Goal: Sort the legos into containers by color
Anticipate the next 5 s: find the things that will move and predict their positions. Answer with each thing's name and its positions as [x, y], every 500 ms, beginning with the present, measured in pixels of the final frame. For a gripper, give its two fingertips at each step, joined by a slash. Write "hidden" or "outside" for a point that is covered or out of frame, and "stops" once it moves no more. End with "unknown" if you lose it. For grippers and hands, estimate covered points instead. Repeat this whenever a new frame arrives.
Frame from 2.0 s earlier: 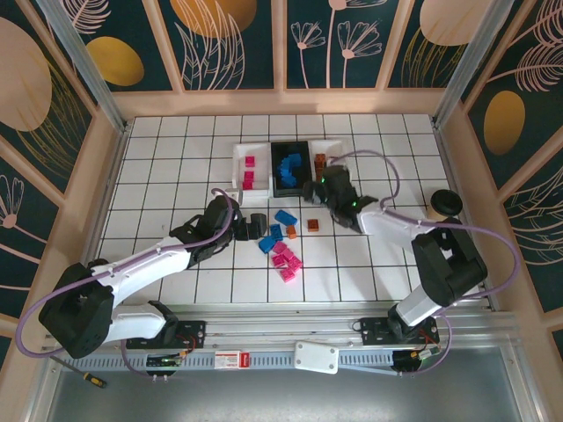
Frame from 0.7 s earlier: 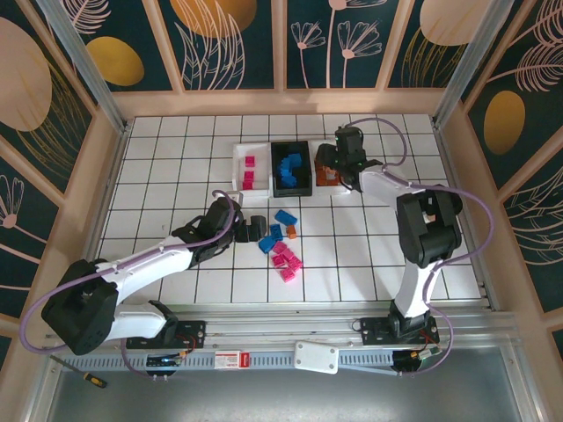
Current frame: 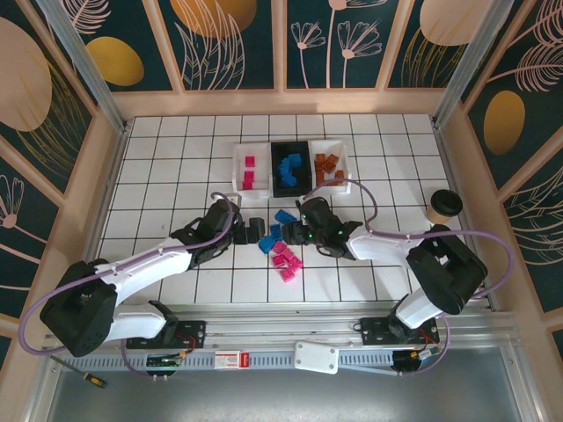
blue lego brick: [267, 244] [267, 244] [267, 244] hidden hidden hidden hidden hidden hidden hidden [300, 176]
robot's left gripper: [230, 224]/[259, 224] [230, 226]/[259, 226] [231, 227]/[260, 227] [240, 230]/[267, 232] [257, 240]/[274, 243] [255, 239]/[271, 242] [251, 224]/[258, 225] [250, 162]/[256, 162] [265, 152]/[271, 152] [285, 152]/[305, 153] [259, 170]/[287, 170]
robot's right gripper: [287, 230]/[304, 226] [289, 234]/[296, 233] [322, 186]/[327, 186] [320, 156]/[335, 159] [322, 171]/[338, 174] [321, 173]/[337, 176] [324, 178]/[340, 181] [327, 190]/[343, 193] [329, 192]/[345, 196] [329, 192]/[345, 195] [291, 222]/[308, 221]

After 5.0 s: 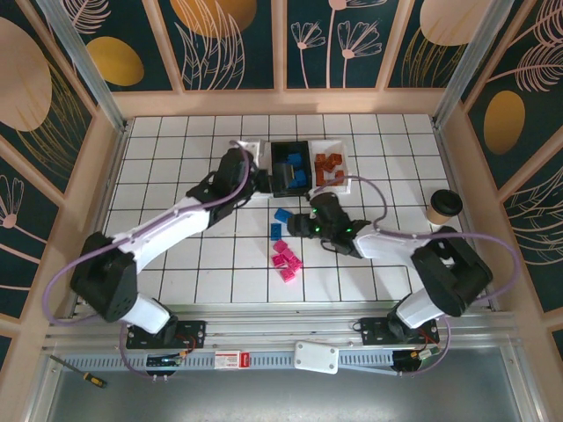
small blue lego brick: [276, 231] hidden hidden hidden hidden hidden hidden [284, 170] [284, 170] [284, 170] hidden
pink lego brick: [279, 260] [279, 260] [279, 260] [279, 260] [277, 260] [271, 260] [266, 260] [262, 258] stops
robot's left gripper: [259, 169]/[287, 169] [222, 207]/[251, 203] [216, 207]/[245, 203] [223, 213]/[252, 212] [235, 222]/[262, 223] [260, 248]/[286, 256] [251, 249]/[273, 254] [233, 248]/[256, 251] [232, 240]/[260, 244] [232, 233]/[262, 236] [219, 230]/[249, 230]
robot's right gripper: [292, 221]/[308, 220] [266, 229]/[283, 227] [268, 227]/[277, 226] [293, 161]/[301, 161] [287, 157]/[304, 157] [304, 182]/[322, 183] [291, 200]/[308, 198] [281, 243]/[296, 238] [279, 251]/[290, 246] [284, 254]/[290, 251] [259, 196]/[265, 194]

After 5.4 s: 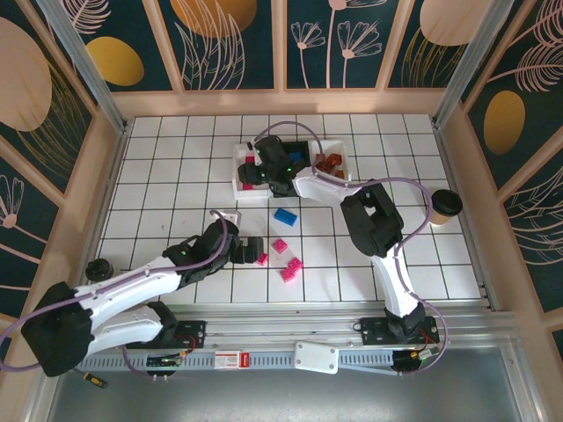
pink lego brick: [261, 258] hidden hidden hidden hidden [255, 180] stops
pink lego brick: [280, 245] hidden hidden hidden hidden hidden hidden [245, 182] stops
robot's left gripper: [229, 240]/[258, 242] [250, 251]/[273, 258] [252, 253]/[260, 255] [244, 183]/[252, 183] [245, 169]/[261, 167] [226, 163]/[255, 160] [225, 229]/[252, 229] [264, 252]/[288, 263] [282, 266]/[298, 278] [286, 274]/[293, 280] [260, 227]/[267, 230]
robot's right gripper: [242, 172]/[255, 170] [260, 180]/[277, 177] [281, 211]/[299, 207] [274, 248]/[291, 240] [276, 248]/[290, 241] [272, 233]/[277, 231] [247, 167]/[253, 165] [255, 176]/[272, 172] [286, 186]/[305, 183] [315, 208]/[334, 207] [299, 252]/[317, 247]

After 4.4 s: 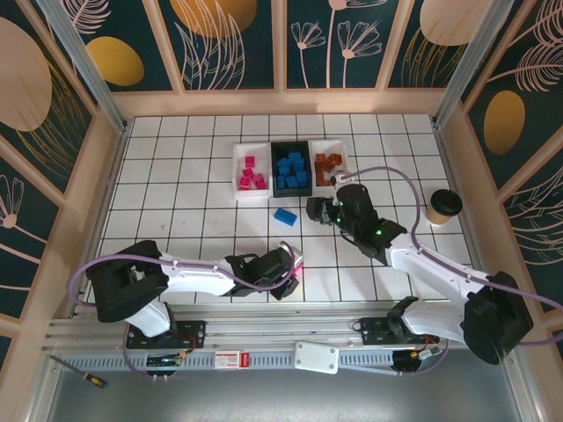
pink lego brick: [296, 266] hidden hidden hidden hidden hidden hidden [243, 170] [243, 170] [243, 170] hidden
robot's left gripper: [285, 275]/[293, 282] [271, 248]/[278, 252] [249, 163]/[256, 163] [245, 168]/[260, 166] [230, 139]/[257, 134] [211, 217]/[237, 212] [217, 233]/[242, 228] [266, 204]/[295, 209] [279, 211]/[301, 218] [274, 216]/[291, 221] [246, 161]/[263, 160]
robot's right gripper: [311, 200]/[330, 199] [304, 244]/[322, 240] [290, 265]/[308, 257] [290, 261]/[308, 254] [290, 265]/[299, 260] [265, 206]/[270, 204] [242, 167]/[258, 162] [290, 180]/[308, 178] [318, 186]/[338, 186] stops

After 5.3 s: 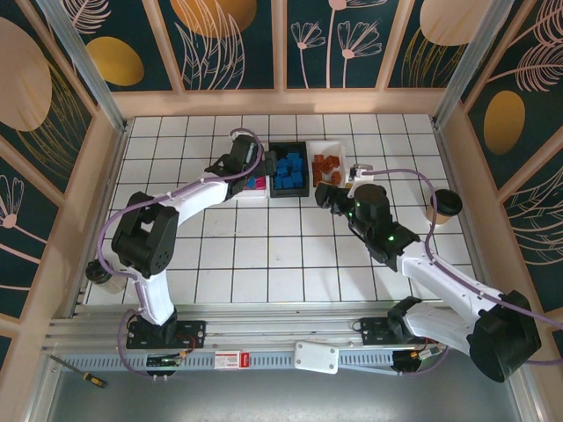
long blue lego brick: [252, 180] [252, 180] [252, 180] [252, 180] [265, 177] [283, 173] [292, 171] stops
robot's left gripper: [239, 160]/[268, 157] [230, 143]/[256, 140] [245, 165]/[260, 164] [243, 168]/[257, 168] [247, 173]/[252, 173] [266, 148]/[272, 148] [278, 152]/[306, 153] [187, 146]/[221, 138] [145, 195]/[177, 187] [146, 201]/[179, 194] [143, 197]/[174, 188]
robot's right gripper: [322, 184]/[345, 186] [322, 187]/[346, 189] [323, 186]/[346, 188] [325, 185]/[349, 187] [326, 185]/[351, 188] [328, 190]/[352, 192] [331, 190]/[356, 193] [349, 188]/[380, 197] [375, 183]/[404, 198] [390, 193]/[420, 204] [385, 192]/[415, 199]

